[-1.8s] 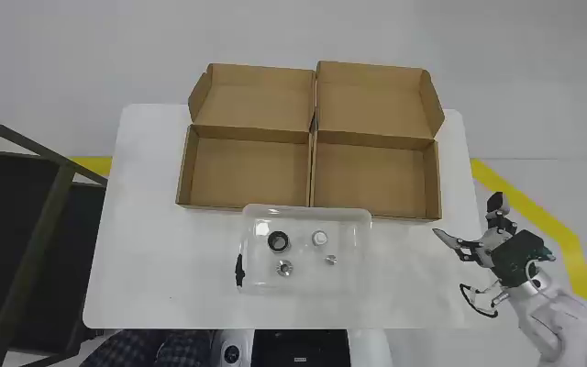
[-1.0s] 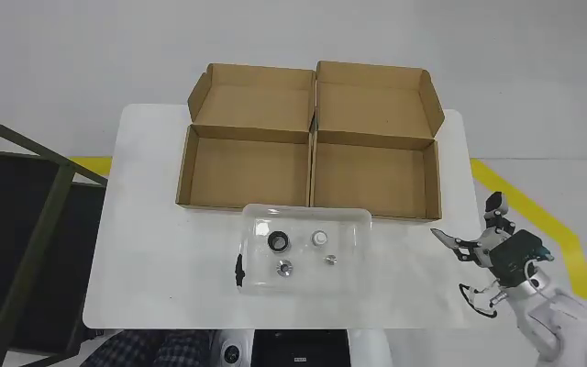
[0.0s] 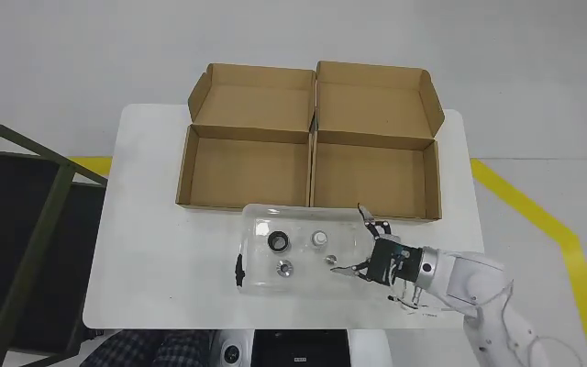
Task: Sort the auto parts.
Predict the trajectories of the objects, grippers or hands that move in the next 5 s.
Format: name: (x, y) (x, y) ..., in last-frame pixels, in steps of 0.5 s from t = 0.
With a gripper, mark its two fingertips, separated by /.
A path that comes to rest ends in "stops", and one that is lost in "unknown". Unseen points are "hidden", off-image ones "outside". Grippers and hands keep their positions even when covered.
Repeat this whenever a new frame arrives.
small white bottle: (319, 239) (319, 239) (319, 239) (319, 239) (318, 240) (323, 226) (346, 204) (356, 194) (350, 190) (346, 181) (341, 172)
robot's right gripper: (332, 273)/(352, 207) (315, 278)/(328, 215) (312, 273)/(323, 217) (310, 259)/(317, 226) (309, 251)/(313, 232) (309, 238)/(316, 217) (338, 213)/(345, 190) (362, 196)/(368, 174) (342, 195)/(350, 177) (337, 185)/(349, 171) (331, 174)/(343, 162)

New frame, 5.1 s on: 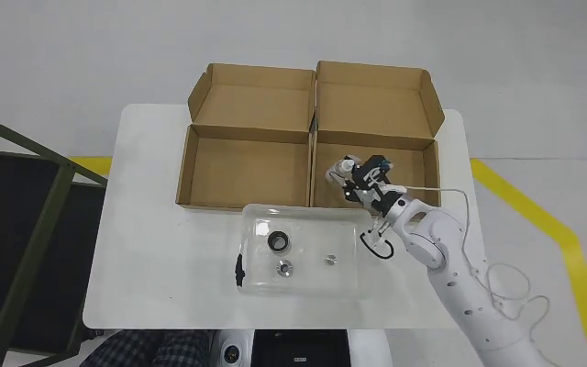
small metal part with yellowish end: (330, 261) (330, 261) (330, 261) (330, 261) (330, 261) (330, 261) (330, 261) (330, 261) (324, 259) (316, 257) (308, 249)
robot's right gripper: (330, 173)/(342, 161) (328, 170)/(340, 158) (319, 182)/(348, 152) (326, 201)/(361, 148) (322, 261)/(343, 195) (331, 284)/(342, 220) (331, 286)/(337, 230) (329, 283)/(330, 240) (329, 270)/(329, 250) (322, 266)/(322, 258) (304, 255)/(305, 247)

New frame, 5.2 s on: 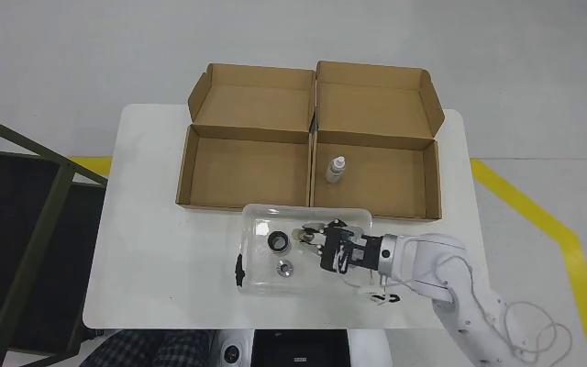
small metal part with yellowish end: (303, 236) (310, 217) (326, 201) (328, 201) (330, 201) (333, 201) (343, 194) (353, 186) (363, 179) stops
robot's right gripper: (300, 240)/(302, 232) (305, 223)/(308, 213) (323, 209)/(326, 198) (328, 208)/(332, 197) (320, 210)/(323, 199) (328, 206)/(331, 198) (354, 192)/(358, 186) (361, 185)/(365, 179) (358, 180)/(361, 175) (357, 181)/(360, 175) (348, 187)/(363, 163)

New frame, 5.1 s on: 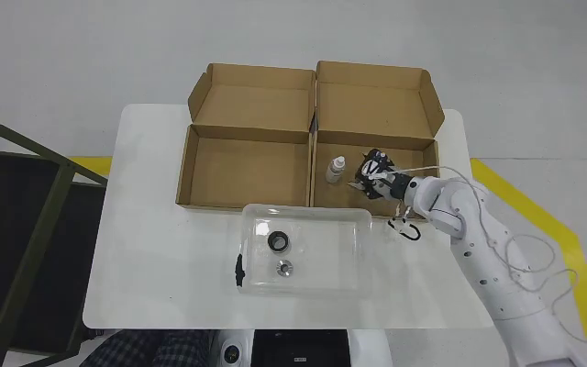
black cylindrical bushing: (278, 242) (278, 242) (278, 242) (278, 242) (278, 242) (278, 242) (278, 242) (277, 240) (280, 234) (291, 222) (301, 209)
robot's right gripper: (347, 186)/(365, 157) (339, 204)/(362, 154) (319, 246)/(334, 188) (304, 261)/(312, 212) (290, 263)/(297, 217) (280, 261)/(286, 217) (274, 258)/(279, 222) (270, 256)/(273, 229) (270, 251)/(273, 223) (275, 245)/(279, 214) (289, 229)/(296, 196)

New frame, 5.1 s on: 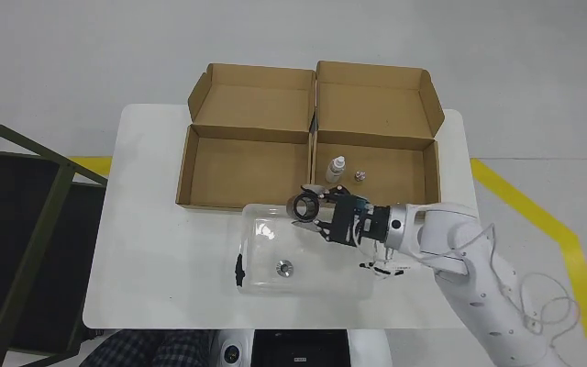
black cylindrical bushing: (304, 206) (316, 199) (315, 198) (302, 195) (292, 184) (286, 178) (286, 179) (288, 181) stops
robot's right gripper: (293, 223)/(301, 190) (305, 216)/(314, 181) (307, 216)/(317, 180) (290, 213)/(298, 181) (281, 196)/(289, 168) (276, 191)/(284, 166) (278, 189)/(287, 165) (280, 191)/(288, 167) (279, 194)/(289, 167) (275, 189)/(287, 153) (273, 229)/(284, 168)

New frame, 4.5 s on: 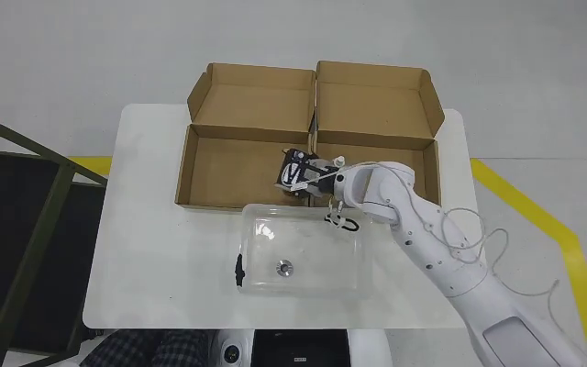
robot's right gripper: (275, 189)/(287, 153) (273, 229)/(284, 168) (290, 259)/(297, 195) (296, 278)/(298, 217) (292, 286)/(292, 232) (286, 286)/(285, 240) (280, 276)/(279, 258) (279, 269)/(278, 254) (287, 261)/(287, 249) (290, 269)/(290, 243) (285, 272)/(285, 245)

